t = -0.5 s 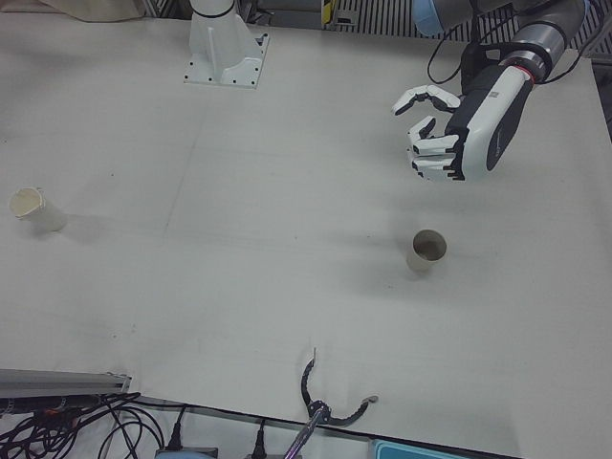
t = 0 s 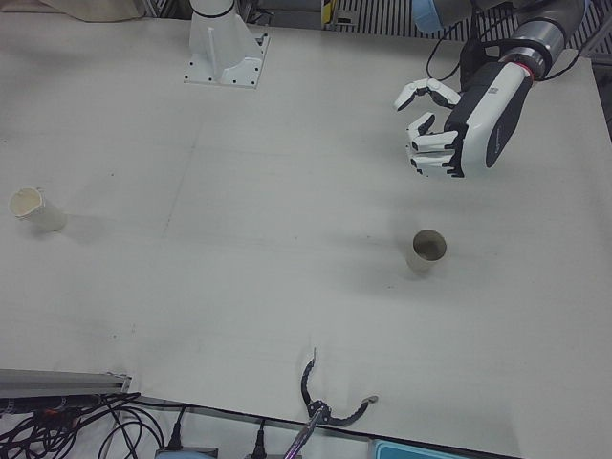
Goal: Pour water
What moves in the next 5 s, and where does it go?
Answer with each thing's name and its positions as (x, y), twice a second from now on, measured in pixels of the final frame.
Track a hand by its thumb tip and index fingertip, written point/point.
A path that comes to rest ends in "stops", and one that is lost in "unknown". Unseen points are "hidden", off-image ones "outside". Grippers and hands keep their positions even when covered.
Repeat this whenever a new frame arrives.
paper cup with brownish interior: (427, 250) (427, 250) (427, 250) (427, 250) (427, 250) (427, 250) (425, 249) (423, 248) (420, 246) (421, 242) (427, 233)
right robot hand: (397, 109)/(432, 115) (426, 111)/(471, 155) (456, 112)/(509, 195) (481, 119)/(540, 232) (480, 156)/(528, 252) (451, 187)/(484, 277) (432, 202)/(453, 284) (422, 205)/(432, 275) (413, 207)/(412, 267) (408, 211)/(403, 257) (408, 216)/(409, 247)

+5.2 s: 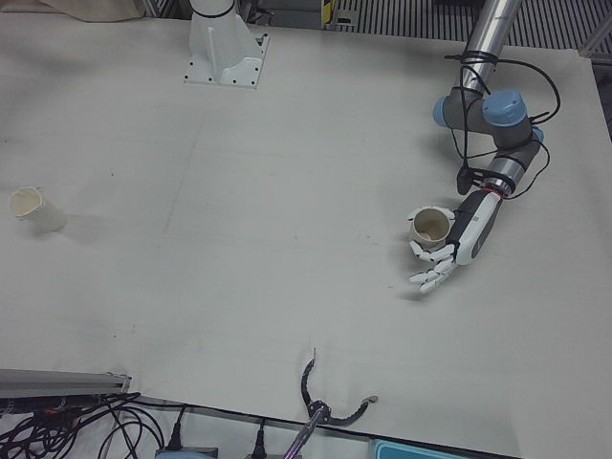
paper cup with brownish interior: (429, 229) (431, 223) (432, 218) (434, 216) (437, 216) (439, 216) (440, 217) (435, 217) (377, 214) (319, 211) (276, 208)
tall white paper cup: (37, 209) (37, 209) (37, 209) (37, 209) (37, 209) (38, 208) (40, 206) (39, 203) (25, 194) (11, 186) (1, 180)
right robot hand: (408, 218)/(412, 243) (409, 213)/(413, 238) (409, 208)/(413, 232) (411, 207)/(415, 231) (414, 207)/(418, 231) (416, 207)/(420, 232) (418, 207)/(421, 232) (413, 207)/(416, 232) (362, 200)/(357, 232) (311, 194)/(299, 231) (274, 189)/(256, 230)
left robot hand: outside outside (31, 163)/(0, 220) (37, 168)/(0, 225) (46, 177)/(0, 233) (53, 182)/(13, 228) (60, 186)/(30, 218) (65, 189)/(46, 209) outside outside outside

